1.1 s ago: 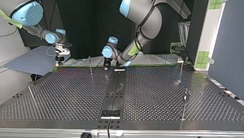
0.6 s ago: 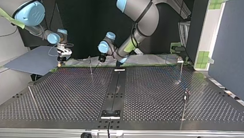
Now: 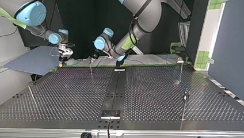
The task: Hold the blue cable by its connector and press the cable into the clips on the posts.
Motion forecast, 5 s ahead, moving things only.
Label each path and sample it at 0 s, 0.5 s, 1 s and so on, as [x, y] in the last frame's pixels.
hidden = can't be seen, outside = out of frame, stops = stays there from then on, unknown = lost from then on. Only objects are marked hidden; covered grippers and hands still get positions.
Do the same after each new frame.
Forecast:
robot's left gripper: [93, 60] [94, 54] [93, 51] [94, 52] [93, 54] [94, 54] [94, 54] [97, 52] [99, 56] [101, 59] [103, 57]

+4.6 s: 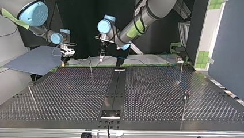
robot's left gripper: [101, 59] [103, 57] [105, 54] [109, 50] [113, 45] [118, 40] [122, 33] [123, 31] stops
robot's right gripper: [66, 64] [66, 64] [66, 65] [66, 65] [63, 66] [62, 66] [60, 68] stops

